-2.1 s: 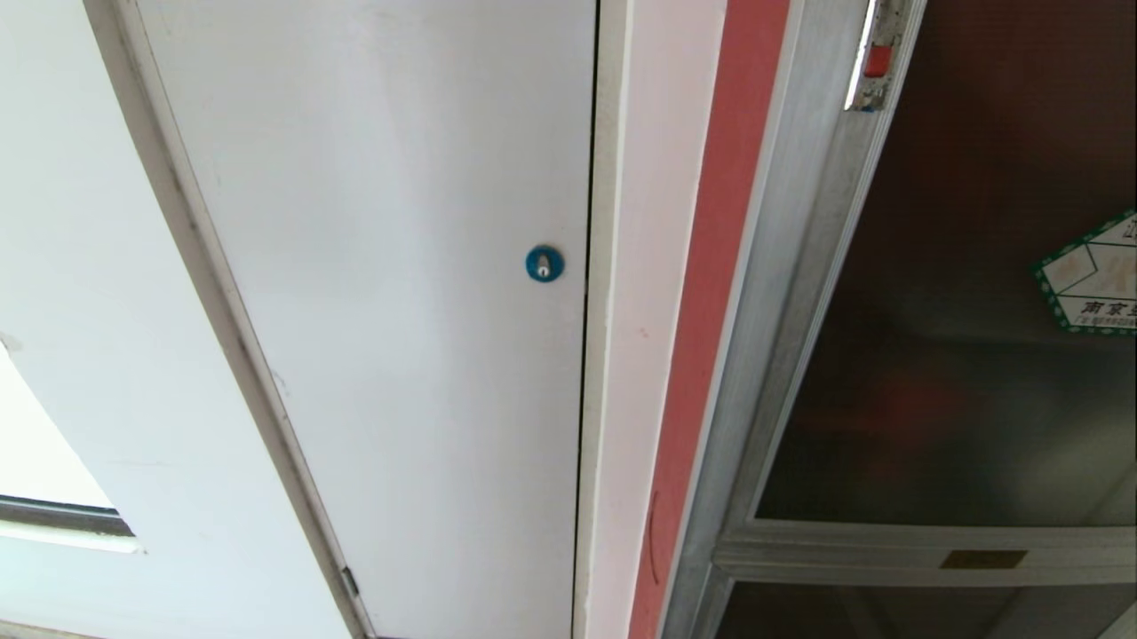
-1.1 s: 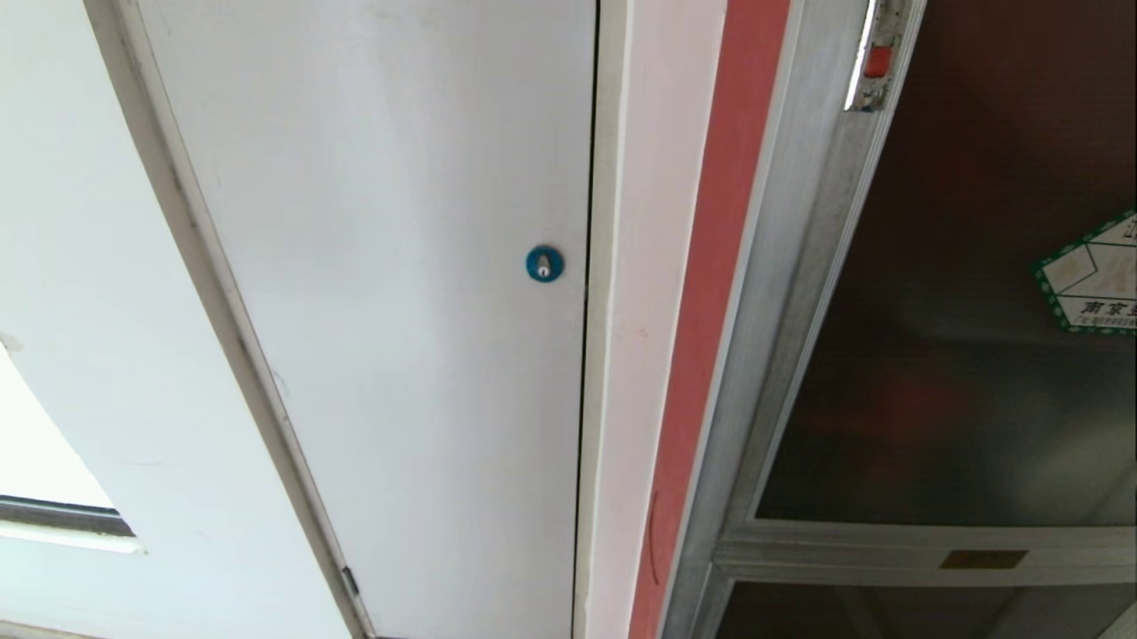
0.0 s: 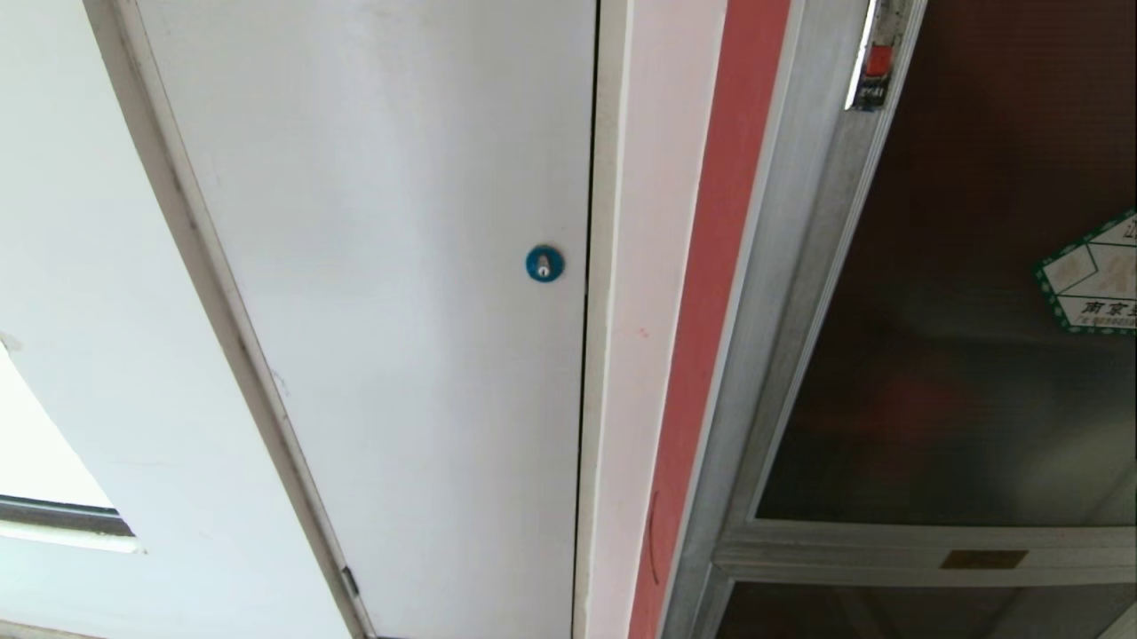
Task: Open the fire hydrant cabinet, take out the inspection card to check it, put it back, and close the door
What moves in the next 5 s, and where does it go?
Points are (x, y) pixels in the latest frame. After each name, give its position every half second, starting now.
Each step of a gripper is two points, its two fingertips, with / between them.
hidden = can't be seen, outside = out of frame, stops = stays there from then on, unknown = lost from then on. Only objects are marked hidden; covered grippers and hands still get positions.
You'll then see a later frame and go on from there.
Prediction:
right gripper: outside outside (918, 62)/(924, 46) (858, 61)/(862, 47) (859, 67)/(862, 53) (859, 72)/(863, 59) (860, 76)/(863, 64) (873, 109)/(877, 97) (901, 160)/(904, 146) (895, 176)/(901, 162) (877, 167)/(888, 153)

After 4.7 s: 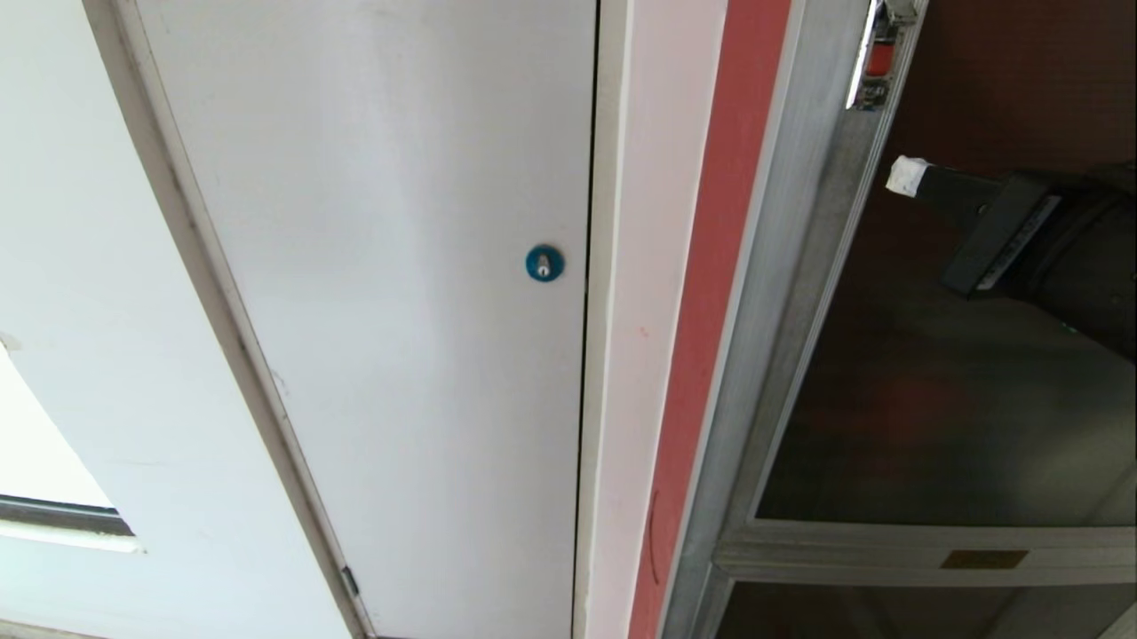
right gripper: (890, 181)/(897, 167) (866, 154)/(880, 142) (851, 116)/(917, 108) (844, 74)/(941, 69) (842, 35)/(918, 26) (848, 15)/(899, 5) (863, 17)/(885, 7) (876, 12)/(891, 7) (887, 12)/(902, 7) (908, 9)/(922, 4) (939, 9)/(953, 4)

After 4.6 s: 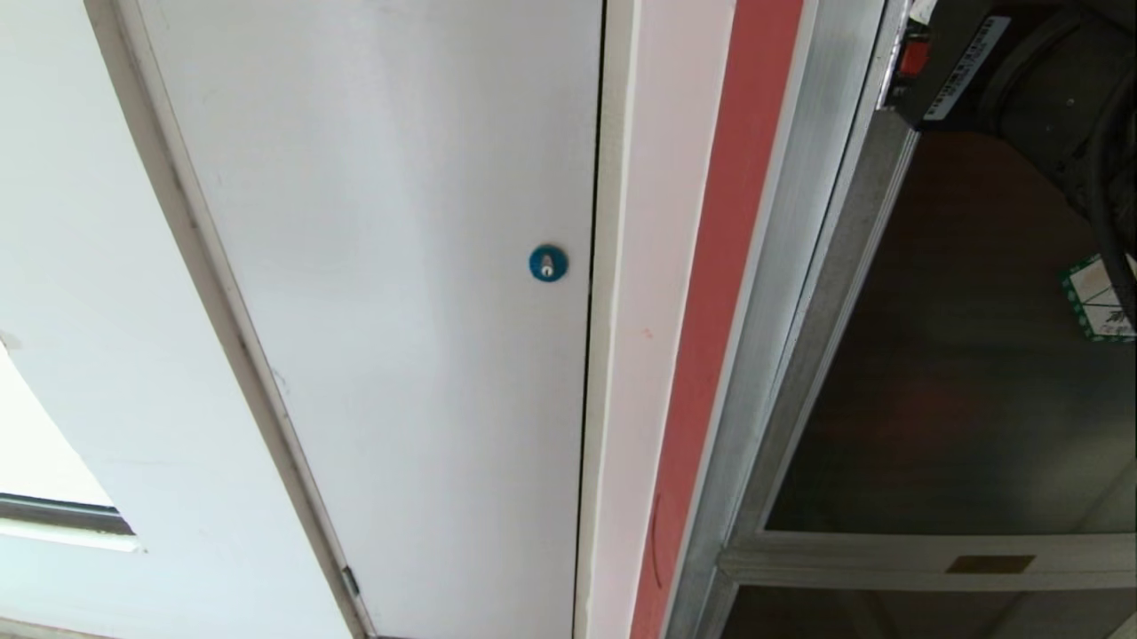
metal-framed glass cabinet door: (973, 312) (979, 320) (986, 327) (993, 334) (1000, 341) (1004, 344) (1005, 346) (993, 335) stops
right gripper: (915, 9)/(929, 4) (945, 9)/(959, 4) (970, 7)/(984, 4) (998, 6)/(1014, 2) (1025, 4)/(1041, 2) (1041, 4)/(1057, 2) (1050, 8)/(1071, 2) (1053, 26)/(1072, 13) (1056, 37)/(1073, 21) (1053, 41)/(1071, 25) (1054, 64)/(1071, 48)

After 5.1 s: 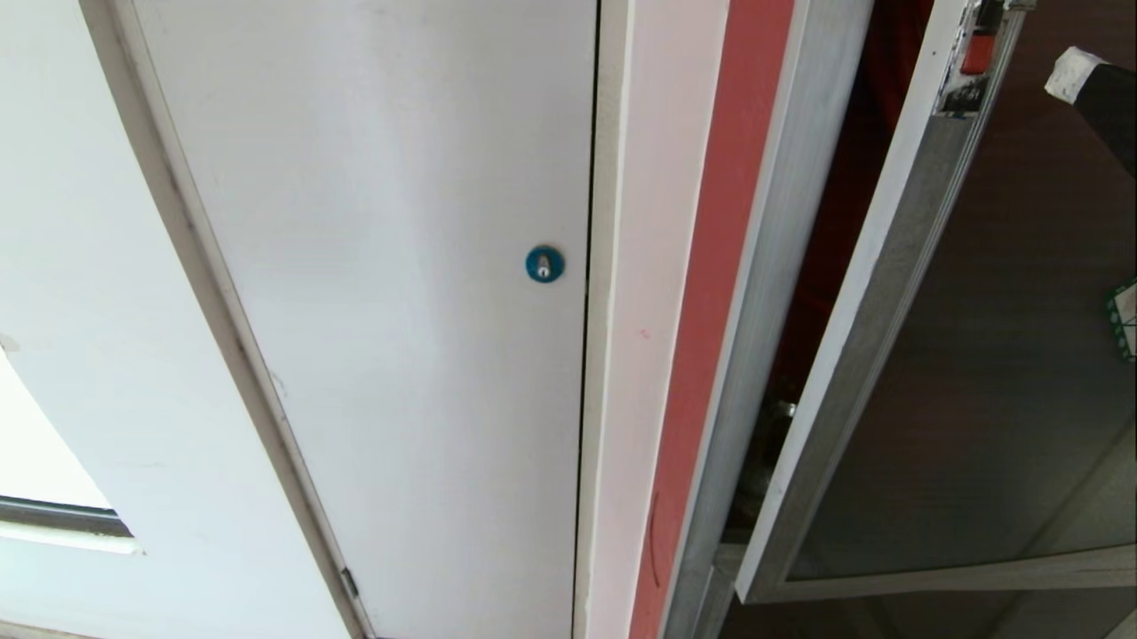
right gripper: (1055, 73)/(1073, 57) (1062, 98)/(1080, 82) (1094, 135)/(1112, 117) outside outside outside outside outside outside outside outside

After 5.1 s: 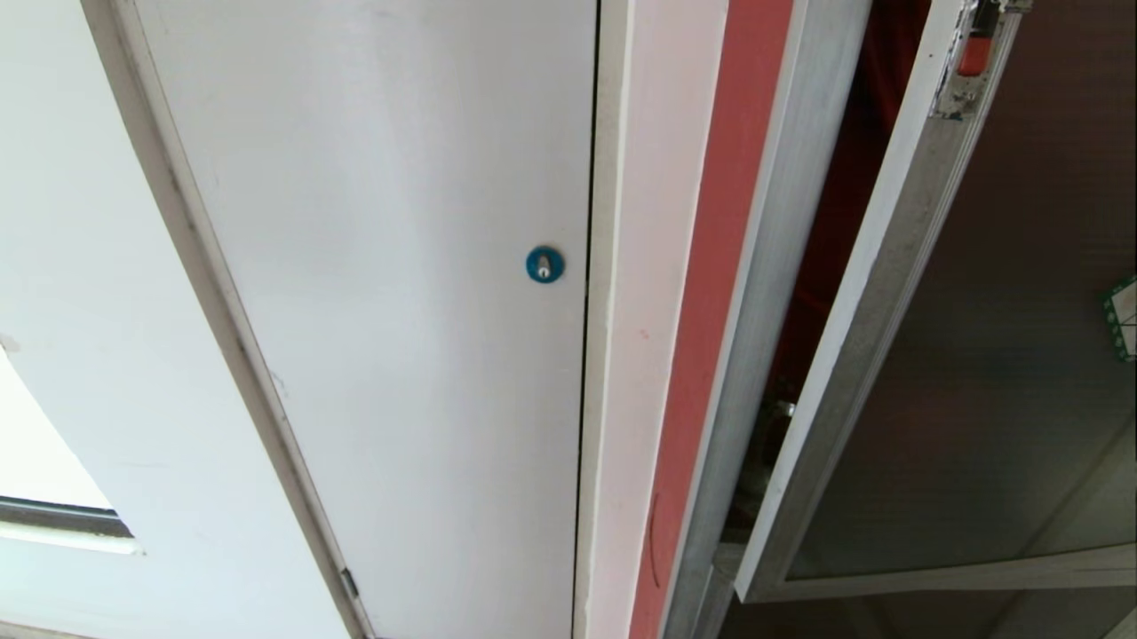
left gripper: outside outside outside outside outside (60, 622)/(55, 617) (192, 554)/(190, 541) (371, 479)/(370, 467) (531, 417)/(529, 408) (660, 388)/(658, 380) (736, 376)/(734, 371)

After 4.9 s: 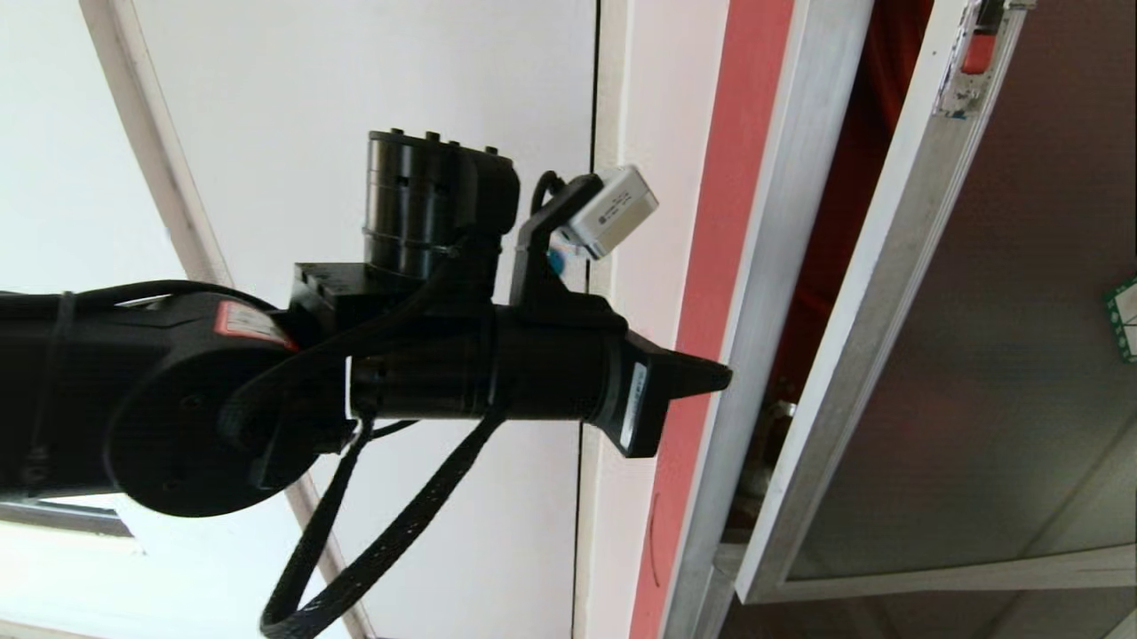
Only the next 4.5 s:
metal-framed glass cabinet door: (988, 330) (988, 330) (990, 332) (1004, 361) (1018, 389) (1038, 426) (1071, 480) (1104, 534) hidden hidden
left gripper: (730, 378)/(728, 373) (773, 364)/(771, 358) (799, 360)/(796, 355) (853, 392)/(849, 386) (906, 423)/(903, 416) (942, 444)/(938, 437) outside outside outside (629, 438)/(627, 431)

